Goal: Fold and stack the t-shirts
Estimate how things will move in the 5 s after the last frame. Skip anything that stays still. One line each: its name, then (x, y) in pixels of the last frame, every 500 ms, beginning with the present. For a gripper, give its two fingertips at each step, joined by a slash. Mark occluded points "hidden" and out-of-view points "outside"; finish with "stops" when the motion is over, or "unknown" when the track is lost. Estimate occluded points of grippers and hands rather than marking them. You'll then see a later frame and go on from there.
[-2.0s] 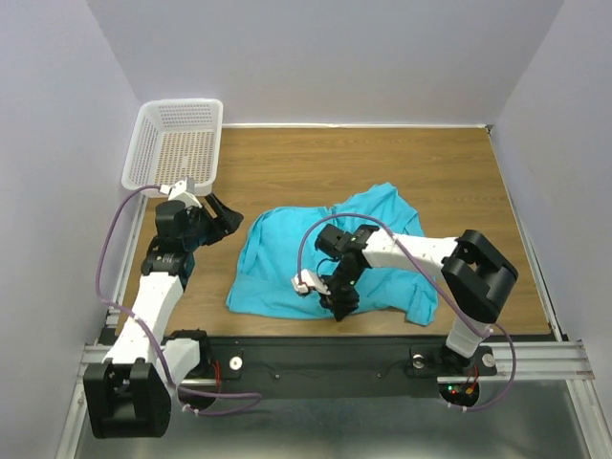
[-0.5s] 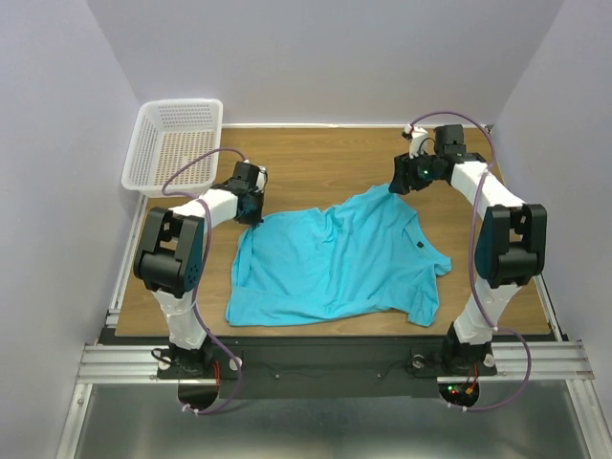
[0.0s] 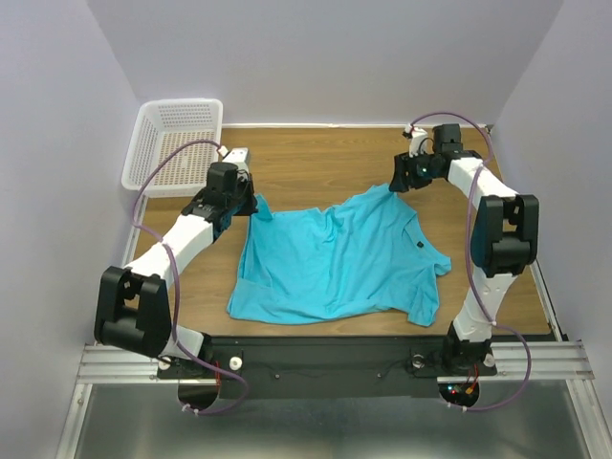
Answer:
turquoise t-shirt: (339, 261) (339, 261) (339, 261) (339, 261) (344, 251) (347, 227) (344, 205) (322, 144) (369, 209) (348, 255) (345, 253)
left gripper: (252, 213)/(257, 211) (251, 223)/(255, 220) (241, 224)/(245, 220) (240, 224)/(244, 220) (232, 217)/(236, 213) (226, 194)/(229, 190) (222, 165)/(224, 159) (138, 146)/(144, 146) (144, 158)/(149, 158) (227, 185)/(229, 180) (252, 191)/(254, 187)
right gripper: (389, 189)/(404, 192) (385, 185)/(400, 186) (385, 189)/(397, 191) (387, 194)/(392, 196) (405, 179)/(409, 182) (425, 158)/(429, 162) (434, 134)/(438, 140) (510, 51)/(514, 57) (529, 77)/(533, 84) (447, 156)/(450, 162) (422, 177)/(426, 182)

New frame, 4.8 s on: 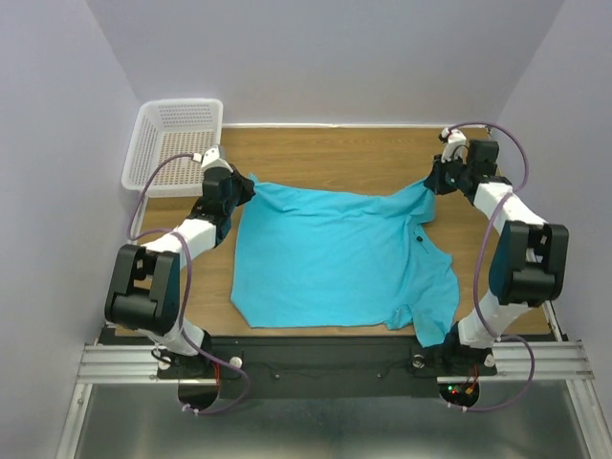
turquoise t-shirt: (344, 258) (347, 241) (347, 230) (345, 227) (343, 225) (345, 222) (345, 220) (345, 220) (345, 220) (348, 217) (349, 216)
left gripper: (252, 196)/(254, 191) (251, 182)/(254, 178) (248, 174)/(251, 169) (244, 173)/(247, 168) (244, 173)/(247, 168) (245, 170)/(248, 165) (247, 165)/(251, 161) (241, 170)/(244, 165) stops
right gripper: (424, 184)/(427, 188) (419, 163)/(423, 168) (417, 151)/(421, 156) (411, 145)/(415, 149) (405, 143)/(408, 148) (416, 145)/(420, 150) (418, 146)/(422, 151) (425, 150)/(428, 155) (425, 155)/(428, 160) (424, 146)/(428, 151) (424, 145)/(427, 150)

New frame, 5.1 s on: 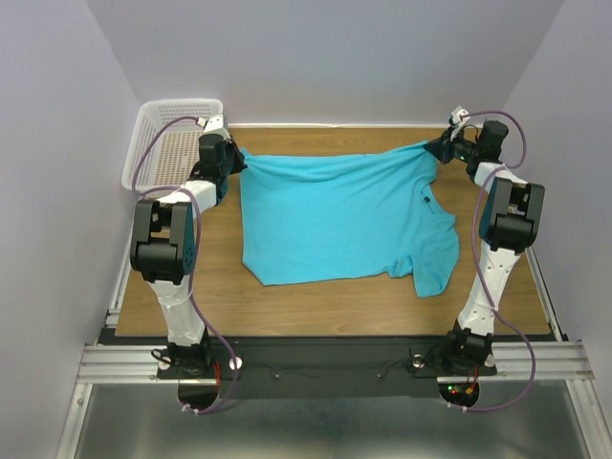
turquoise t-shirt: (349, 216) (349, 216) (349, 216) (350, 214) (350, 213) (351, 223) (352, 229) stops
left gripper: (244, 170)/(247, 165) (245, 170)/(247, 165) (243, 169)/(246, 164) (246, 154)/(249, 149) (250, 148)/(252, 143) (251, 176)/(254, 171) (251, 198)/(254, 192) (248, 204)/(254, 198) (246, 212)/(253, 208) stops
right gripper: (424, 145)/(427, 150) (424, 146)/(427, 151) (429, 144)/(431, 149) (430, 140)/(434, 144) (432, 138)/(436, 142) (430, 164)/(433, 168) (429, 185)/(433, 190) (429, 200)/(433, 205) (428, 209)/(433, 214) stops

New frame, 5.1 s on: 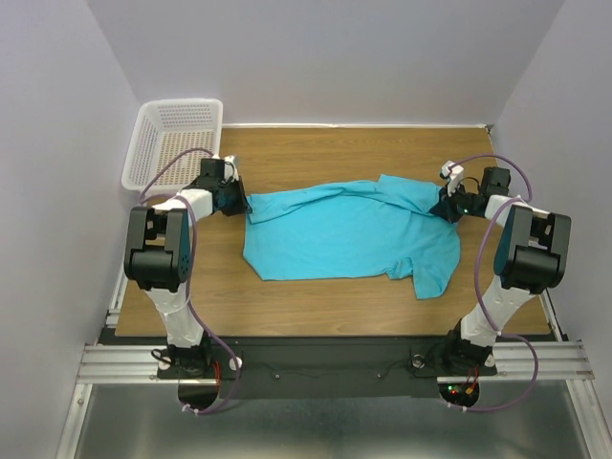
turquoise t-shirt: (354, 232) (351, 230) (354, 237) (355, 239) (355, 239) (355, 239) (355, 239) (355, 229) (356, 205) (346, 153) (352, 86)
left gripper: (246, 213)/(251, 210) (240, 177)/(243, 172) (239, 199)/(243, 194) (243, 219)/(246, 214) (244, 219)/(247, 214) (244, 219)/(247, 214) (244, 219)/(247, 214) (242, 197)/(245, 193) (238, 143)/(241, 139) (212, 102)/(215, 97) (146, 66)/(154, 66)
right gripper: (428, 209)/(433, 214) (436, 184)/(440, 188) (434, 219)/(438, 224) (441, 201)/(456, 212) (435, 201)/(449, 208) (432, 208)/(443, 211) (431, 209)/(439, 212) (437, 183)/(442, 186) (453, 116)/(457, 120) (475, 70)/(479, 76) (558, 0)/(563, 5)

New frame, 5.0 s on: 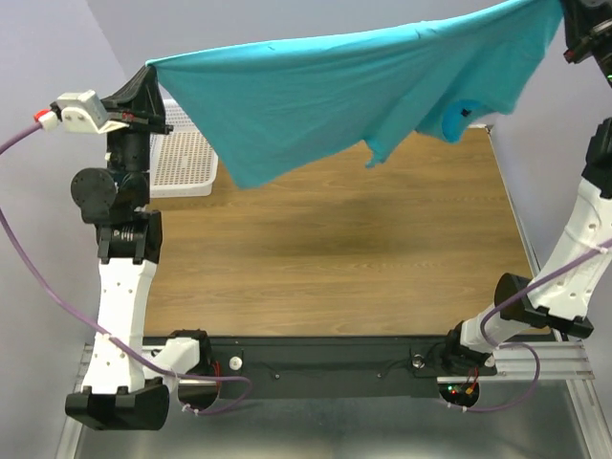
turquoise t-shirt: (352, 86) (344, 175) (343, 232) (342, 228) (340, 221) (340, 219) (340, 220) (340, 221) stops
left gripper: (146, 66)/(154, 66) (202, 117)/(206, 114) (253, 164)/(255, 159) (252, 164)/(256, 160) (249, 156)/(254, 152) (249, 152)/(254, 148) stops
right gripper: (558, 0)/(563, 5) (492, 94)/(496, 100) (440, 165)/(444, 170) (425, 150)/(429, 155) (419, 136)/(423, 141) (420, 139)/(424, 144) (418, 148)/(422, 153) (422, 154)/(426, 159) (422, 164)/(426, 169) (423, 170)/(427, 175) (421, 187)/(425, 192)

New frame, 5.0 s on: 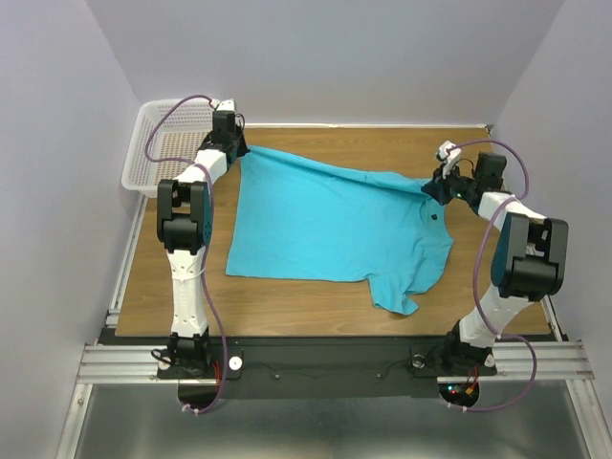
left gripper: (246, 154)/(250, 150) (246, 154)/(250, 150) (246, 154)/(250, 150) (246, 155)/(250, 151) (244, 160)/(248, 157) (241, 167)/(245, 164) (238, 168)/(243, 166) (238, 174)/(242, 173) (243, 179)/(248, 177) (243, 173)/(248, 171) (243, 171)/(248, 169)
right gripper: (421, 187)/(425, 192) (421, 193)/(425, 198) (422, 193)/(426, 198) (422, 196)/(427, 201) (421, 200)/(430, 208) (420, 201)/(435, 215) (419, 205)/(434, 218) (417, 207)/(434, 220) (414, 204)/(432, 215) (405, 182)/(424, 189) (395, 193)/(412, 197)

